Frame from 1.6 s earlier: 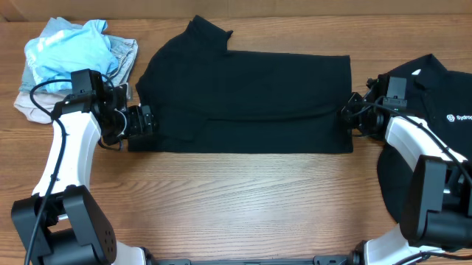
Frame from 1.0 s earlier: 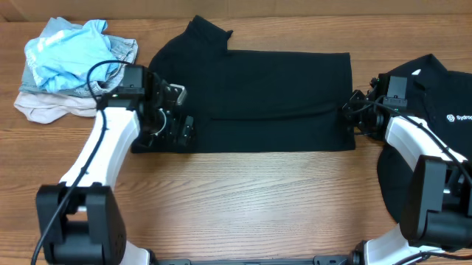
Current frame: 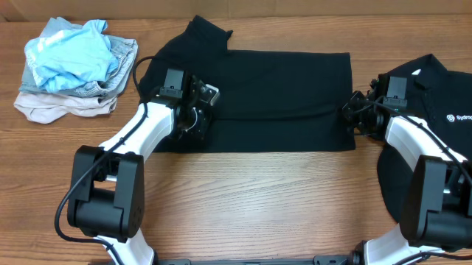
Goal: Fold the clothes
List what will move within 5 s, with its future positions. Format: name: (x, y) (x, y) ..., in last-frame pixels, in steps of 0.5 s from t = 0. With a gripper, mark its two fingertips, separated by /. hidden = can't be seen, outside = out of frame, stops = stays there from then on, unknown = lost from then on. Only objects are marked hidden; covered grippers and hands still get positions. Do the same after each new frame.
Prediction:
plain black t-shirt: (240, 96) (240, 95) (240, 94) (240, 94) (240, 95) (240, 100) (239, 113) (237, 123) (237, 123) (235, 136) (232, 139)
robot's left gripper: (207, 125)/(207, 125) (210, 119)/(210, 119) (210, 109)/(210, 109) (206, 105)/(209, 106) (183, 108)/(204, 112) (155, 133)/(177, 131) (150, 161)/(161, 158) (126, 147)/(151, 138) (144, 160)/(144, 160) (136, 187)/(136, 187) (117, 173)/(131, 163)
robot's right gripper: (340, 108)/(341, 109) (340, 109)/(341, 110) (345, 107)/(346, 108) (341, 123)/(346, 128) (341, 135)/(355, 148) (348, 155)/(348, 156) (353, 181)/(358, 185) (360, 142)/(371, 152) (338, 156)/(338, 156) (344, 184)/(344, 184) (355, 135)/(361, 141)

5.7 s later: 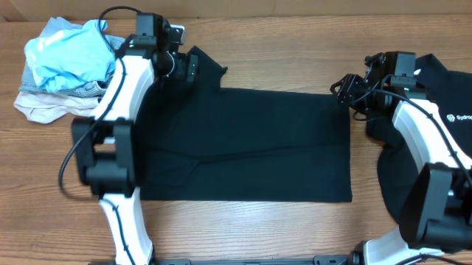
plain black t-shirt: (232, 139) (232, 139) (232, 139) (232, 139) (233, 141) (235, 147) (236, 157) (236, 163) stops
robot's left gripper: (168, 65)/(197, 69) (171, 58)/(196, 64) (186, 61)/(188, 62) (187, 68)/(187, 68) (182, 66)/(182, 66) (172, 81)/(172, 81) (166, 125)/(166, 125) (158, 145)/(159, 145) (145, 157)/(146, 157) stops
robot's right gripper: (332, 89)/(344, 96) (332, 94)/(347, 102) (339, 76)/(363, 87) (335, 91)/(351, 96) (338, 98)/(340, 98) (346, 96)/(347, 96) (349, 132)/(349, 133) (353, 150)/(353, 150) (352, 153)/(353, 154) (352, 157)/(353, 157) (343, 143)/(369, 156)

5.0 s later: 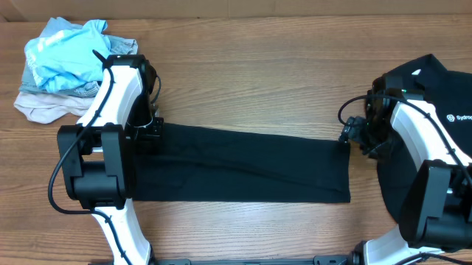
plain black t-shirt: (236, 166) (236, 166) (236, 166) (236, 166) (236, 166) (234, 165) (233, 165) (242, 163) (255, 155) (236, 158) (233, 160)
robot's left gripper: (144, 155)/(146, 155) (144, 155)/(146, 155) (144, 155)/(146, 155) (143, 155)/(146, 155) (143, 155)/(147, 155) (136, 124)/(167, 123) (158, 126)/(180, 125) (159, 124)/(182, 124) (159, 123)/(182, 123) (158, 124)/(183, 124) (154, 124)/(181, 125)
robot's right gripper: (343, 143)/(369, 156) (341, 144)/(351, 150) (341, 152)/(352, 158) (347, 137)/(348, 137) (339, 147)/(359, 157) (338, 142)/(364, 159) (333, 157)/(347, 169) (345, 157)/(345, 157) (345, 132)/(345, 132) (267, 143)/(267, 144) (250, 143)/(268, 147)

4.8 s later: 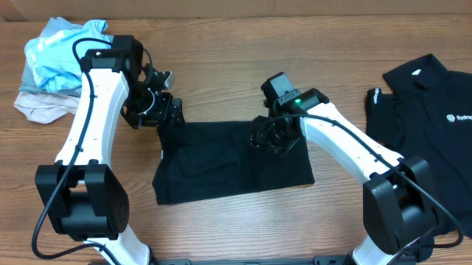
plain black t-shirt: (233, 160) (233, 160) (233, 160) (233, 160) (236, 160) (216, 165) (189, 148) (204, 153) (213, 156) (219, 157) (226, 158)
robot's left gripper: (158, 124)/(183, 124) (128, 125)/(162, 120) (151, 155)/(176, 148) (171, 153)/(194, 152) (177, 157)/(196, 158) (170, 173)/(171, 173) (167, 123)/(168, 123) (214, 146)/(220, 147) (205, 151)/(239, 156) (179, 124)/(182, 125) (211, 140)/(211, 140)
robot's right gripper: (249, 145)/(268, 148) (268, 147)/(272, 148) (261, 154)/(265, 156) (260, 153)/(264, 155) (260, 153)/(264, 155) (262, 153)/(266, 154) (287, 141)/(290, 143) (288, 141)/(291, 144) (286, 141)/(293, 145) stops

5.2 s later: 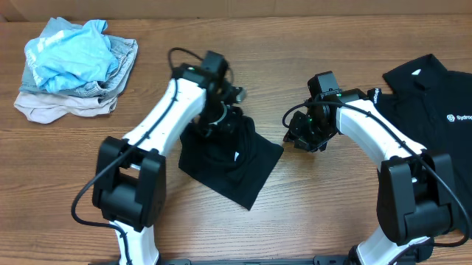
robot's left gripper: (234, 135)/(234, 135) (222, 136)/(222, 136) (252, 139)/(252, 139) (233, 125)/(239, 127) (188, 137)/(206, 136) (197, 145)/(214, 150) (212, 158)/(212, 158) (249, 180)/(251, 182) (235, 173)/(247, 178) (198, 151)/(216, 151) (204, 173)/(221, 174)
robot's right gripper: (285, 141)/(295, 146) (284, 141)/(295, 146) (284, 141)/(296, 146) (283, 142)/(298, 149) (283, 142)/(298, 149) (282, 142)/(298, 149) (285, 140)/(301, 147) (300, 131)/(319, 141) (290, 132)/(310, 140) (259, 129)/(269, 132) (261, 133)/(261, 133)

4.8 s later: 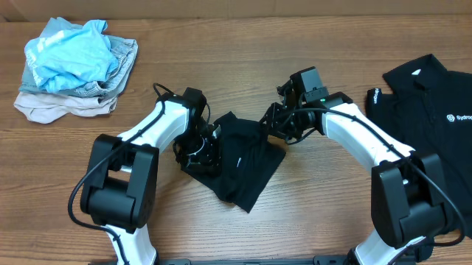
plain black t-shirt: (235, 160) (237, 163) (237, 166) (237, 166) (237, 166) (236, 162) (235, 150) (235, 145) (235, 145) (252, 141) (248, 135)
robot's left gripper: (204, 173)/(220, 173) (204, 173)/(224, 173) (202, 181)/(224, 180) (208, 154)/(211, 154) (180, 142)/(193, 137) (195, 155)/(210, 153) (210, 148)/(210, 148) (181, 101)/(193, 96) (191, 158)/(215, 145) (224, 154)/(237, 143) (204, 126)/(215, 114)
robot's right gripper: (256, 128)/(265, 131) (288, 152)/(288, 152) (297, 146)/(309, 150) (258, 161)/(258, 161) (243, 203)/(247, 203) (266, 191)/(271, 193) (260, 165)/(266, 166) (250, 137)/(259, 141) (254, 140)/(262, 145) (254, 140)/(262, 145) (258, 129)/(265, 134)

